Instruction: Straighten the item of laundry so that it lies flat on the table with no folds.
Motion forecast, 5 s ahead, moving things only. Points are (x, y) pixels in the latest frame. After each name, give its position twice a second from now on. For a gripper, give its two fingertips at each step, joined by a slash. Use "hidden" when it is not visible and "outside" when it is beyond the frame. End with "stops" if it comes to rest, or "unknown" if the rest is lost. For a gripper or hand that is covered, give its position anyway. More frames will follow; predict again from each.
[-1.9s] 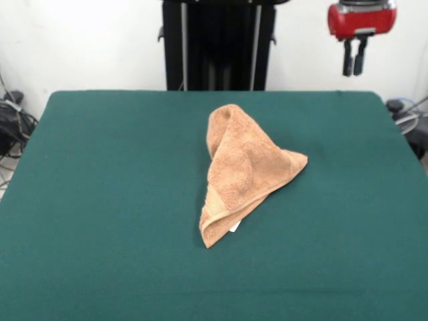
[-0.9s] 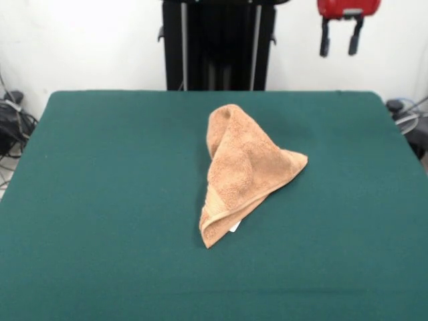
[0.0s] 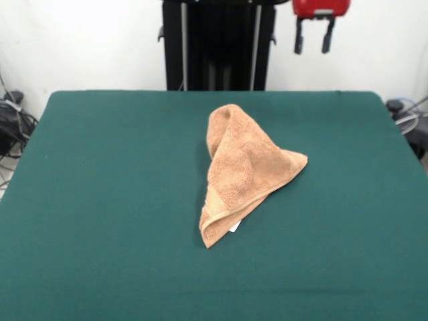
orange towel: (242, 170) (242, 170) (242, 170) (242, 170) (242, 170) (242, 170) (242, 170) (242, 170) (246, 170) (260, 171) (273, 171)
gripper: (325, 52)/(305, 53) (312, 80)/(293, 83) (326, 89)/(305, 93) (322, 68)/(299, 72) (335, 65)/(310, 69) (343, 93)/(321, 96) (310, 107)/(288, 109) (214, 114)/(191, 117) (199, 144)/(180, 150) (251, 141)/(237, 150) (272, 124)/(260, 133)

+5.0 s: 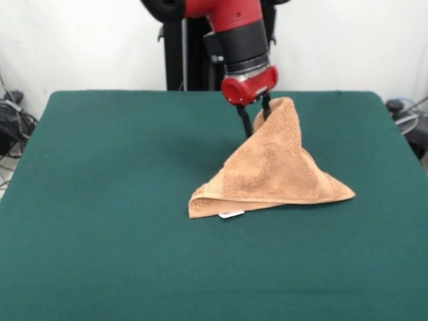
gripper: (273, 126)/(260, 135) (264, 107)/(251, 115) (266, 88)/(252, 95) (279, 77)/(266, 85) (301, 92)/(289, 101) (301, 107)/(288, 116) (283, 112)/(274, 117) (280, 115)/(280, 115) (282, 98)/(282, 98) (250, 39)/(250, 39) (270, 21)/(251, 25)

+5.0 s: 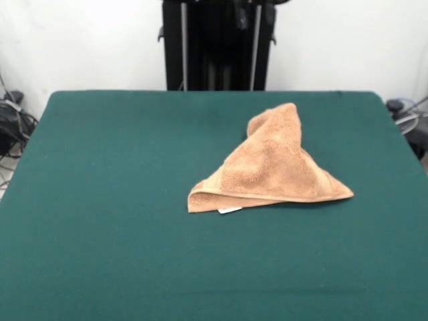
gripper: (275, 22)/(254, 26) (322, 26)/(302, 33) (317, 45)/(297, 52) (307, 61)/(287, 65) (288, 62)/(268, 63) (282, 78)/(260, 78) (292, 89)/(269, 89) (302, 70)/(277, 69) (328, 66)/(303, 65) (335, 105)/(312, 105) (334, 113)/(310, 114)

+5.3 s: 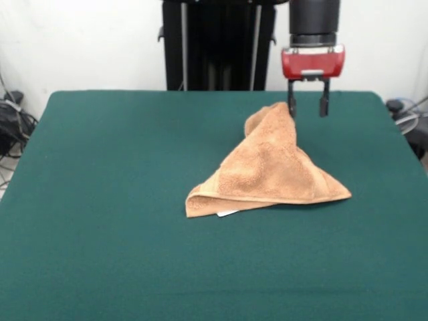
gripper: (324, 114)/(300, 115) (316, 117)/(292, 117) (322, 123)/(297, 124) (296, 114)/(270, 115) (233, 122)/(208, 123) (252, 136)/(227, 138) (299, 131)/(274, 134) (320, 125)/(294, 129) (291, 135)/(267, 138) (283, 141)/(260, 144) (285, 149)/(270, 152)

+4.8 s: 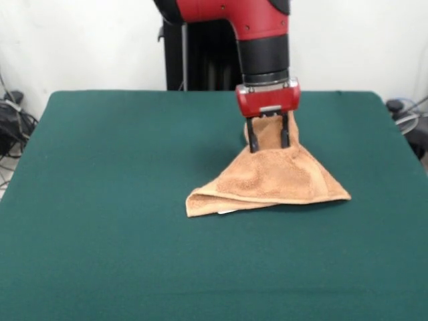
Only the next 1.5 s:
gripper: (288, 148)/(265, 151) (281, 151)/(281, 151) (279, 152)/(279, 152) (249, 120)/(249, 120)

